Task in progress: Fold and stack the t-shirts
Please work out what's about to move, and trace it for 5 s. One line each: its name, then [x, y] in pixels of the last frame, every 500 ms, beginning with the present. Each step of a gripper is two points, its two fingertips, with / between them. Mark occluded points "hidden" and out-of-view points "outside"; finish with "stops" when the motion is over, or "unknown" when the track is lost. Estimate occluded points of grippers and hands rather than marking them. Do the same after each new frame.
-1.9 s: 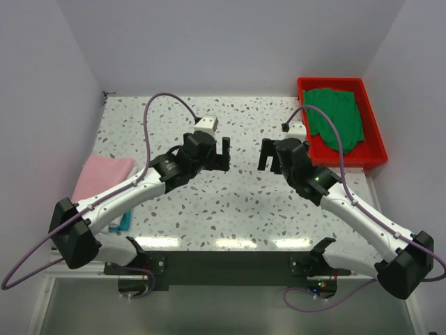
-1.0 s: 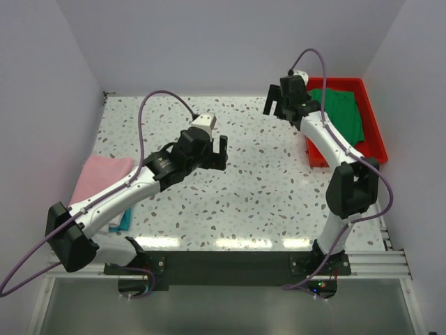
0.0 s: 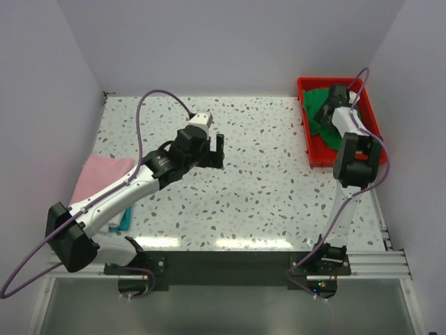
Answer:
green t-shirt: [333, 117] [331, 116] [331, 115] [289, 98] [238, 101] [237, 162] [237, 164] [237, 164] [237, 163] [229, 163] [217, 152]
robot's left gripper: [199, 152]/[223, 156] [198, 152]/[223, 156] [198, 151]/[223, 155] [196, 152]/[221, 156] [186, 153]/[211, 152] [185, 167]/[208, 164] [184, 179]/[200, 172] [186, 173]/[200, 166] [188, 169]/[192, 166] [184, 162]/[184, 162] [164, 127]/[165, 127]
robot's right gripper: [321, 123]/[337, 133] [327, 130]/[327, 130] [340, 94]/[340, 94] [299, 49]/[299, 49] [275, 28]/[275, 28] [284, 123]/[297, 129] [239, 148]/[253, 149] [216, 150]/[230, 149] [220, 158]/[231, 156] [230, 155]/[230, 155] [269, 145]/[269, 145]

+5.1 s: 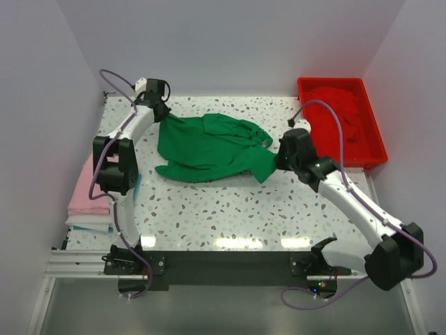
green t-shirt: [213, 148] [222, 153] [223, 155] [223, 155] [221, 156] [212, 158] [210, 158] [211, 141] [220, 131] [218, 142] [221, 70]
robot's left gripper: [162, 116]/[162, 115] [154, 119]/[170, 109] [146, 166]/[157, 157] [162, 168]/[168, 163] [155, 163]/[155, 163] [143, 177]/[143, 177] [140, 172]/[140, 172] [137, 136]/[137, 136] [104, 93]/[104, 93] [125, 66]/[125, 66] [134, 27]/[134, 27]
robot's right gripper: [277, 159]/[277, 159] [283, 195]/[285, 195] [279, 196]/[282, 196] [277, 194]/[282, 195] [278, 189]/[287, 191] [271, 179]/[280, 182] [265, 187]/[270, 188] [282, 138]/[282, 138] [323, 100]/[323, 100] [300, 67]/[300, 67] [293, 34]/[293, 34]

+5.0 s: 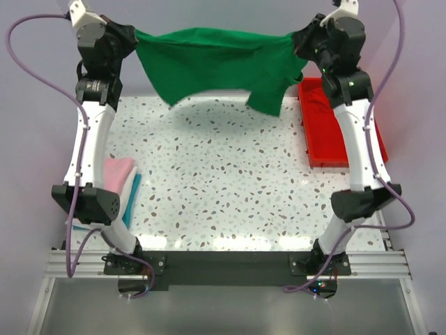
green t-shirt: [221, 65] [227, 104] [230, 144] [229, 145] [229, 145] [229, 145] [229, 145] [230, 147] [231, 149] [231, 145] [230, 140]
robot's left gripper: [132, 28]/[132, 28] [152, 137]/[152, 137] [155, 168]/[155, 168] [155, 173]/[155, 173] [156, 173]/[156, 173] [156, 173]/[156, 173] [156, 173]/[156, 173] [156, 170]/[156, 170] [156, 170]/[156, 170] [155, 172]/[155, 172] [158, 148]/[158, 148]
robot's right gripper: [295, 35]/[295, 35] [285, 134]/[285, 134] [281, 167]/[292, 171] [290, 188]/[298, 191] [293, 194]/[300, 197] [293, 192]/[300, 195] [297, 192]/[297, 192] [297, 197]/[297, 197] [295, 199]/[295, 199] [297, 178]/[297, 178] [291, 150]/[291, 150]

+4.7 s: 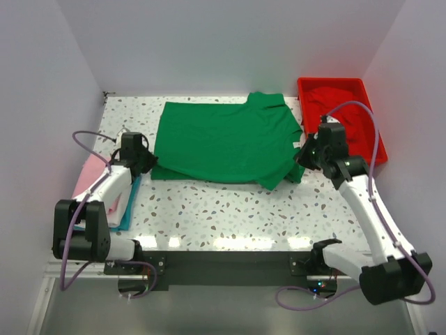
robot's left gripper: [156, 161]/[156, 161] [159, 142]/[159, 142] [161, 138]/[161, 138] [153, 142]/[160, 135] [146, 152]/[154, 143] [150, 165]/[157, 157] [149, 168]/[157, 160] stops
robot's right gripper: [295, 157]/[295, 157] [290, 140]/[290, 140] [294, 125]/[294, 125] [288, 120]/[289, 120] [280, 129]/[288, 132] [261, 145]/[268, 147] [260, 148]/[268, 150] [262, 150]/[262, 150] [258, 134]/[258, 134] [262, 148]/[267, 149] [262, 148]/[268, 150]

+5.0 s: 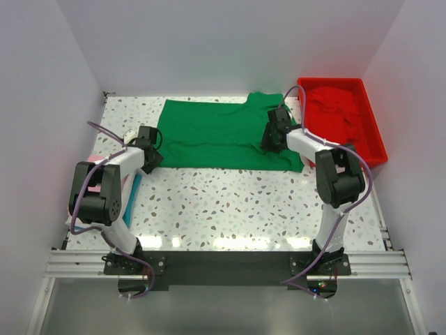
robot's left gripper: [151, 169]/[157, 163] [151, 169]/[157, 163] [151, 169]/[157, 163] [151, 169]/[157, 163] [151, 169]/[157, 163] [151, 169]/[157, 163] [151, 169]/[157, 162] [146, 170]/[157, 158] [149, 169]/[158, 159] [154, 160]/[156, 157] [154, 159]/[154, 159]
robot's right gripper: [262, 148]/[268, 149] [258, 151]/[264, 153] [261, 152]/[262, 153] [260, 148]/[260, 148] [258, 136]/[258, 136] [255, 132]/[255, 132] [252, 131]/[253, 131] [251, 127]/[266, 127] [276, 158]/[291, 161] [286, 163]/[300, 169] [299, 164]/[302, 166]

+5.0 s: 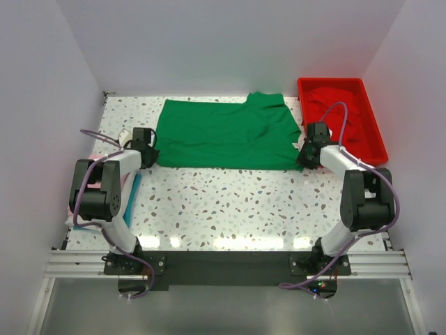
green t-shirt: [229, 134] [226, 135] [224, 136] [224, 136] [224, 140] [224, 152] [224, 161] stops
robot's left gripper: [154, 159]/[154, 159] [149, 163]/[149, 163] [149, 164]/[149, 164] [149, 164]/[149, 164] [149, 165]/[149, 165] [145, 175]/[145, 175] [135, 196]/[145, 182] [142, 124]/[155, 114] [152, 124]/[162, 120] [155, 130]/[162, 128] [157, 128]/[158, 128]
robot's right gripper: [299, 164]/[302, 166] [301, 164]/[306, 166] [292, 171]/[300, 174] [294, 170]/[301, 173] [299, 161]/[299, 161] [308, 170]/[308, 170] [301, 181]/[315, 188] [275, 125]/[287, 128] [267, 110]/[279, 111] [266, 118]/[278, 119] [269, 118]/[273, 118]

